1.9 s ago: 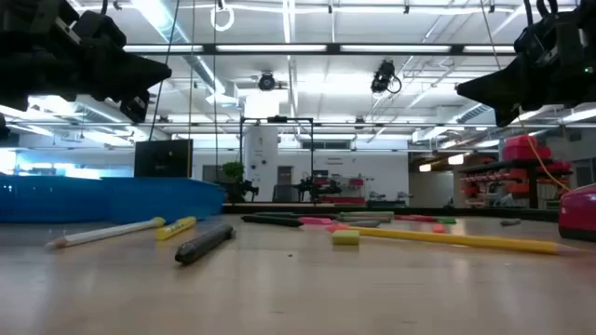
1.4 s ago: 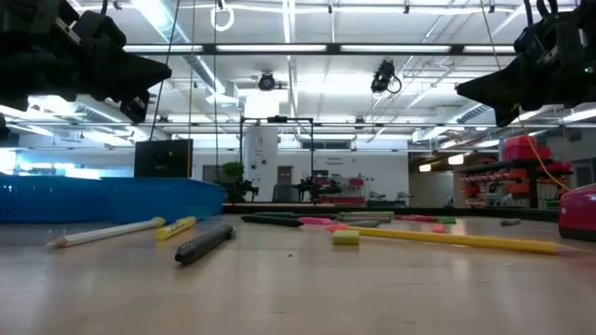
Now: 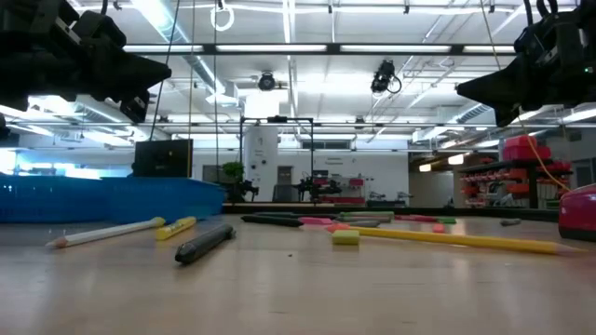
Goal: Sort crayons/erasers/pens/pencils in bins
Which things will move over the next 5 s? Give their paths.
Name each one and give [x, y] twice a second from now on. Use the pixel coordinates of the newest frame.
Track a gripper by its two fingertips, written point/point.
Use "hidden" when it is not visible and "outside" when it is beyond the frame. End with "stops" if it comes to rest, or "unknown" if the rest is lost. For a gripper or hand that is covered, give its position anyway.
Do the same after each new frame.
robot's left gripper: [170, 74]/[168, 71] [170, 74]/[168, 72] [170, 74]/[168, 71] [170, 75]/[167, 71] [170, 74]/[167, 72] [170, 74]/[168, 72] [172, 69]/[170, 67] [209, 58]/[208, 56] [264, 101]/[260, 101] [261, 188]/[247, 189] [274, 208]/[261, 211]
robot's right gripper: [457, 93]/[456, 94] [457, 93]/[456, 94] [457, 93]/[456, 94] [457, 93]/[456, 94] [457, 93]/[456, 94] [457, 92]/[456, 94] [455, 88]/[455, 90] [455, 95]/[455, 97] [454, 101]/[454, 102] [455, 105]/[455, 106] [455, 119]/[454, 121]

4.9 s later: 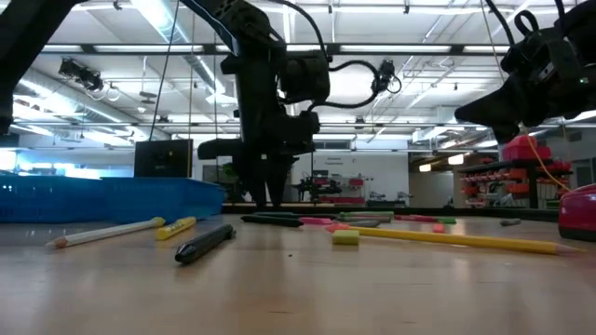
black pen: [273, 221] [273, 221] [273, 221] [282, 219] [290, 219] stops
robot's left gripper: [275, 206]/[262, 209] [271, 215]/[258, 218] [266, 224]/[258, 225] [268, 211]/[262, 212] [254, 160]/[252, 160] [301, 172]/[296, 171] [293, 213]/[289, 211] [294, 225]/[290, 224] [290, 230]/[286, 229] [277, 188]/[276, 188] [262, 169]/[262, 169]
robot's right gripper: [455, 117]/[454, 119] [455, 122]/[454, 123] [455, 125]/[455, 126] [455, 125]/[455, 126] [456, 124]/[455, 126] [456, 125]/[455, 126] [457, 140]/[456, 141] [458, 149]/[458, 150] stops

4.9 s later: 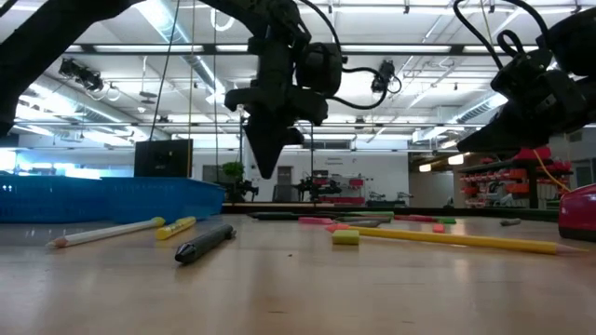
robot's left gripper: [263, 176]/[262, 176] [310, 80]/[309, 80] [308, 36]/[304, 28] [297, 69]/[291, 53] [274, 129]/[274, 128] [234, 128]/[234, 128] [244, 73]/[245, 72] [246, 56]/[246, 55] [226, 23]/[225, 23] outside outside
robot's right gripper: [459, 150]/[458, 151] [460, 155]/[459, 156] [460, 158]/[459, 159] [460, 158]/[459, 159] [460, 158]/[460, 159] [464, 174]/[463, 175] [421, 108]/[422, 109] [342, 142]/[346, 142] [333, 190]/[337, 189] [342, 209]/[346, 208] [342, 218]/[346, 216]

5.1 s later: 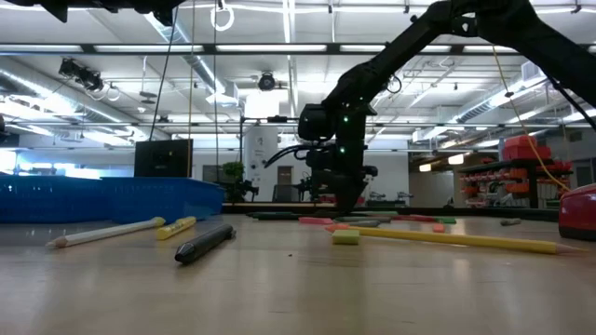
black pen: [337, 216] [337, 216] [337, 216] [337, 216] [330, 209] [291, 177] [230, 132] [185, 113] [170, 128] [164, 161] [160, 207]
robot's right gripper: [343, 217]/[347, 216] [342, 215]/[345, 214] [340, 215]/[344, 214] [339, 219]/[342, 219] [336, 218]/[338, 218] [289, 178]/[290, 178] [217, 122]/[217, 121] [191, 114]/[190, 111] [182, 147]/[181, 144] [176, 138]/[175, 133] [178, 140]/[176, 132]

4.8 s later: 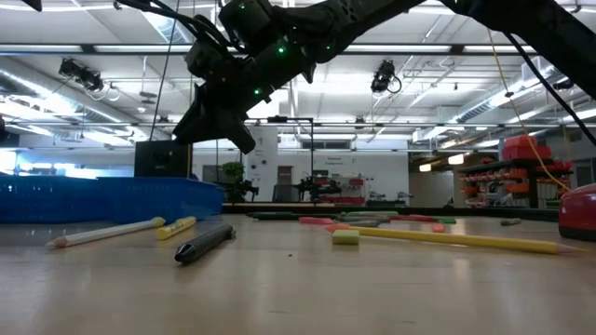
black pen: [289, 216] [289, 216] [289, 216] [289, 216] [289, 216] [277, 206] [214, 142] [177, 137] [177, 157] [163, 182] [160, 208]
robot's right gripper: [176, 139]/[174, 131] [233, 166]/[232, 160] [297, 198]/[297, 197] [295, 210]/[295, 209] [301, 221]/[301, 220] [293, 217]/[293, 216] [222, 145]/[222, 144] [188, 141]/[187, 138] [187, 153]/[186, 150] [184, 151]/[180, 137] [178, 154]/[179, 145]

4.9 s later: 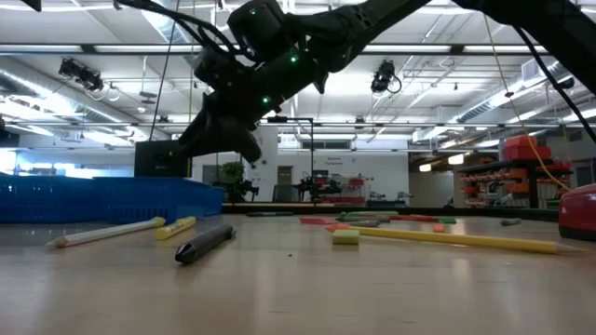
pink eraser: [316, 221] [316, 221] [316, 221] [316, 221] [316, 221] [316, 221] [316, 221] [314, 219] [293, 216] [289, 220] [289, 220]
robot's right gripper: [181, 152]/[180, 141] [160, 136]/[176, 148] [228, 186]/[251, 193] [331, 213]/[338, 206] [325, 211]/[329, 208] [311, 215]/[319, 213] [321, 225]/[327, 222] [324, 232]/[326, 230] [304, 145]/[305, 146] [300, 114]/[301, 115] [282, 204]/[276, 197]

